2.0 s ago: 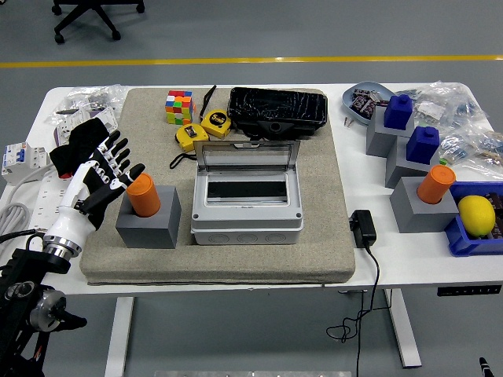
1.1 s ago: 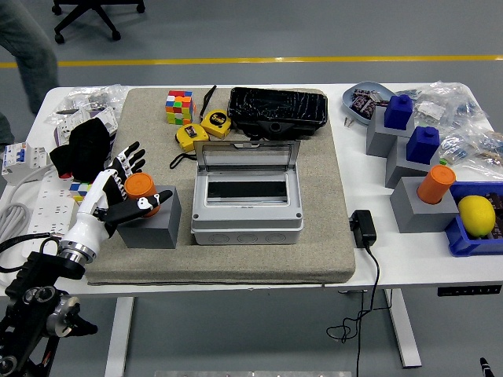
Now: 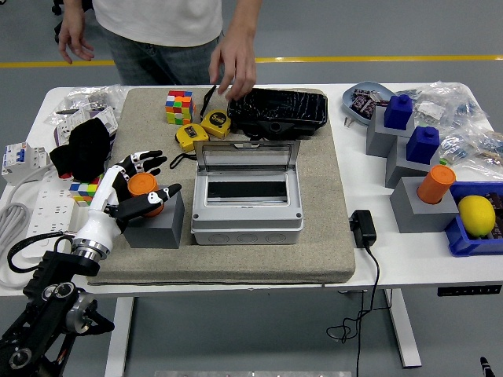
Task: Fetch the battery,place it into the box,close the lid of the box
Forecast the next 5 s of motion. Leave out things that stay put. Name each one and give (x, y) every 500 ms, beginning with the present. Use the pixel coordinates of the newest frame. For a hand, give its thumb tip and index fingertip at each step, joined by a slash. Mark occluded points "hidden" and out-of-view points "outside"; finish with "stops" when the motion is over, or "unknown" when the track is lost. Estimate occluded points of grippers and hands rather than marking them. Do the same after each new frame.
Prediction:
orange cylindrical battery: (147, 196) (147, 196) (147, 196) (144, 197) (139, 197) (135, 198) (132, 197) (129, 196) (128, 195) (127, 192) (123, 178)
left robot hand: (180, 186)/(161, 153) (182, 187)/(163, 153) (185, 190)/(168, 164) (181, 188)/(166, 187) (176, 186)/(158, 192) (173, 185)/(152, 189) (170, 181)/(148, 186) (168, 177)/(145, 183) (167, 174)/(134, 179) (169, 168)/(131, 174) (168, 157)/(128, 163)
human hand on the right: (213, 82)/(220, 92) (233, 144)/(228, 163) stops
human hand on the left: (92, 50)/(90, 60) outside (184, 24)/(174, 27) (182, 30)/(172, 33) outside outside outside outside outside outside outside

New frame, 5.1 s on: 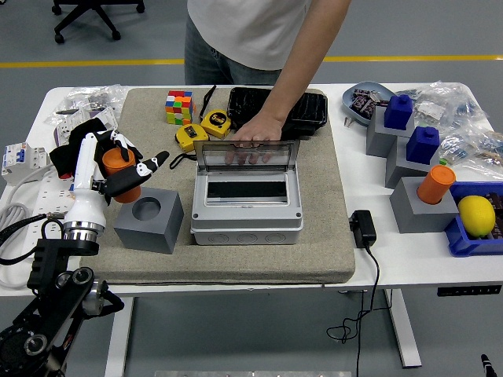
orange cylindrical battery: (122, 175) (166, 170) (212, 193) (219, 187) (233, 189) (244, 188) (247, 183) (245, 182) (240, 181) (241, 181) (240, 186)
left robot hand: (167, 154)/(127, 160) (217, 174)/(178, 168) (255, 210)/(228, 196) (259, 203)/(233, 189) (274, 205)/(247, 192) (285, 205)/(257, 192) (285, 198)/(258, 185) (285, 197)/(257, 185) (284, 194)/(252, 183) (284, 196)/(253, 184) (286, 200)/(257, 185)
human hand on the left: outside outside (178, 37)/(170, 39) (185, 31)/(180, 34) stops

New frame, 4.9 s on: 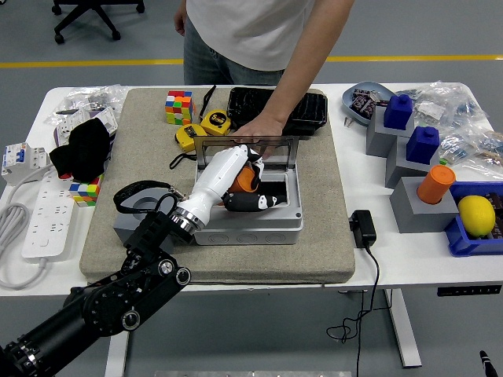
orange cylindrical battery: (241, 185) (234, 193) (233, 194) (233, 194) (233, 194) (233, 192) (244, 190) (254, 191) stops
left robot hand: (285, 199)/(255, 187) (289, 204)/(267, 179) (293, 200)/(282, 173) (303, 193)/(288, 171) (276, 147)/(281, 134) (259, 126)/(253, 97) (256, 125)/(248, 95) (261, 130)/(249, 100) (260, 144)/(246, 119) (263, 157)/(245, 134) (269, 169)/(252, 145)
human hand on the right: (231, 142)/(224, 157) (231, 142)/(222, 157) (231, 142)/(222, 157) (231, 142)/(222, 157) (275, 124)/(273, 133) (228, 181)/(212, 197) (261, 162)/(251, 191) (284, 130)/(279, 143) (243, 140)/(236, 158) stops

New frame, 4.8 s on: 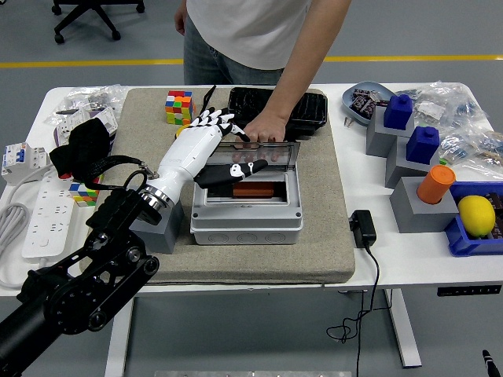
tinted transparent box lid: (247, 156) (250, 162) (253, 168) (251, 167) (251, 167) (251, 167) (251, 169) (250, 178) (250, 184) stops
left robot hand: (266, 163)/(249, 141) (273, 179)/(255, 151) (278, 193)/(261, 163) (269, 166)/(254, 136) (270, 161)/(255, 125) (276, 175)/(261, 137) (277, 195)/(262, 160) (275, 210)/(261, 177) (231, 139)/(224, 115) (128, 76)/(141, 57) (57, 81)/(100, 65)
human hand on the right: (243, 141)/(236, 158) (245, 141)/(238, 157) (247, 141)/(240, 157) (252, 143)/(243, 155) (254, 144)/(245, 154) (249, 142)/(240, 155) (245, 141)/(235, 155) (244, 141)/(235, 155) (236, 132)/(237, 148) (103, 76)/(116, 89) outside
human hand on the left: (185, 32)/(180, 35) (185, 32)/(181, 35) (186, 32)/(181, 35) (184, 33)/(180, 35) (184, 33)/(179, 35) (184, 33)/(179, 35) (184, 33)/(179, 35) (175, 27)/(171, 30) outside outside outside

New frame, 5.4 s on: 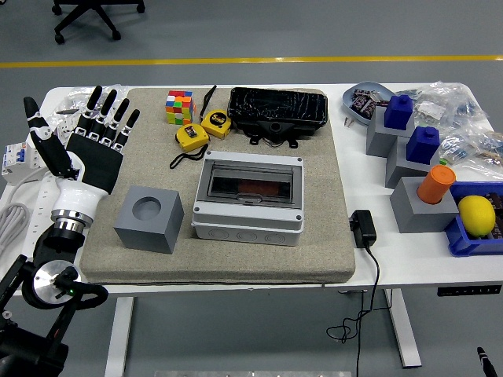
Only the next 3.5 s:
left robot hand: (28, 98)/(99, 87) (31, 102)/(102, 91) (28, 100)/(104, 86) (25, 98)/(106, 77) (16, 98)/(97, 78) (16, 98)/(97, 78) (16, 102)/(95, 82) (15, 106)/(94, 86)

